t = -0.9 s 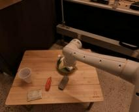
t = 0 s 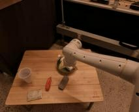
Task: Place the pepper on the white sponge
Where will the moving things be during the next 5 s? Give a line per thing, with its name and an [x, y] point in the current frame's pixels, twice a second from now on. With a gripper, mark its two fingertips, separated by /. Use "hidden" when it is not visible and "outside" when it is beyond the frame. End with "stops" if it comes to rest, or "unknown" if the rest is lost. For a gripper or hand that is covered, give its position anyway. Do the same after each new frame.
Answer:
robot's right gripper: [75, 68]/[60, 68] [75, 68]/[60, 68] [75, 68]/[60, 68] [75, 68]/[60, 68] [74, 69]/[59, 69] [74, 69]/[59, 69] [73, 70]/[58, 70] [73, 70]/[58, 71] [72, 71]/[57, 72] [72, 71]/[57, 72] [71, 72]/[56, 74]

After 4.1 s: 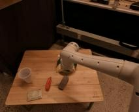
robot's right gripper: [72, 71]/[57, 72] [72, 72]/[56, 73] [71, 73]/[56, 74] [71, 74]/[56, 76] [71, 75]/[56, 77] [71, 76]/[56, 77] [71, 76]/[56, 78] [71, 77]/[56, 78] [71, 77]/[56, 79] [70, 78]/[56, 80] [65, 82]/[50, 86]

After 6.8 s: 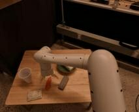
red pepper: [48, 84] [49, 84] [49, 84] [50, 84] [50, 84] [51, 84] [51, 85] [51, 85] [50, 86] [49, 88] [49, 89]
robot's right gripper: [56, 79]/[41, 84] [56, 78]/[41, 81] [55, 78]/[41, 81] [55, 78]/[41, 81] [55, 79]/[42, 81] [52, 80]/[46, 81] [50, 81]/[49, 81] [50, 82]/[49, 83] [49, 85]/[48, 85] [46, 87]/[45, 88] [47, 87]/[46, 88]

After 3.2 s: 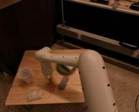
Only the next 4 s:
red pepper: [51, 85] [51, 86] [50, 87] [49, 88] [48, 89] [48, 90] [47, 92] [46, 93] [46, 94]
robot's right gripper: [49, 81]/[48, 81] [50, 83]/[49, 84] [48, 85]/[47, 86] [47, 87]/[46, 88] [47, 89]/[46, 89] [47, 89]/[46, 90] [47, 90]/[46, 90] [47, 90]/[46, 91] [44, 90]/[43, 91]

